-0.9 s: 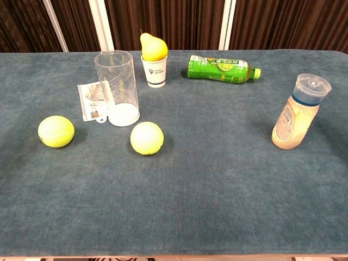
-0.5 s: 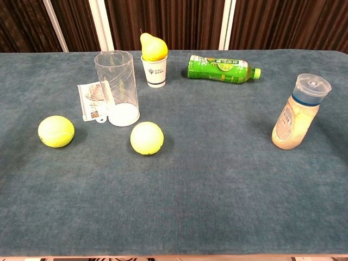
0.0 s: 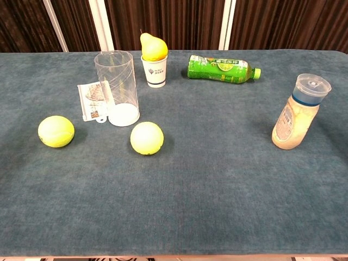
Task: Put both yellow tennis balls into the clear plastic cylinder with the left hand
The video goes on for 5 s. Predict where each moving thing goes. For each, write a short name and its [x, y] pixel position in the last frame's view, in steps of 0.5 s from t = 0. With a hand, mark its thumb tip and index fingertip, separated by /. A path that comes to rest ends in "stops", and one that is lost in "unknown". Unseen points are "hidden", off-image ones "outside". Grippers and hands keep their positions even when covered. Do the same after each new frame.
yellow tennis ball: [56, 131] [56, 131] [56, 131] [56, 131] [56, 131] [56, 131] [56, 77] [69, 6] [97, 20] [107, 35] [113, 81]
five-fingered robot hand: outside outside [30, 130]/[67, 76] [42, 141]/[78, 91] [51, 153]/[85, 106] [54, 152]/[76, 127] [59, 98]/[76, 71] [76, 29]/[90, 0] [102, 44]/[118, 14] [110, 58]/[126, 28] [106, 58]/[125, 22]

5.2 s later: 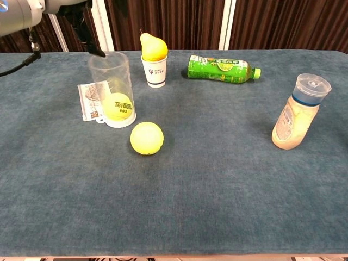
yellow tennis ball: [147, 138] [147, 138] [147, 138] [147, 138] [147, 138] [145, 137] [160, 104] [138, 20] [85, 30] [95, 40] [104, 63]
five-fingered robot hand: [104, 55]/[125, 16] [123, 67]/[157, 20] [122, 131]/[163, 90] [134, 153]/[171, 116] [136, 157]/[170, 124] [136, 153]/[160, 133] [154, 122]/[177, 97] [134, 42]/[158, 12] [84, 50]/[102, 21] [94, 59]/[111, 32] [96, 60]/[114, 22]

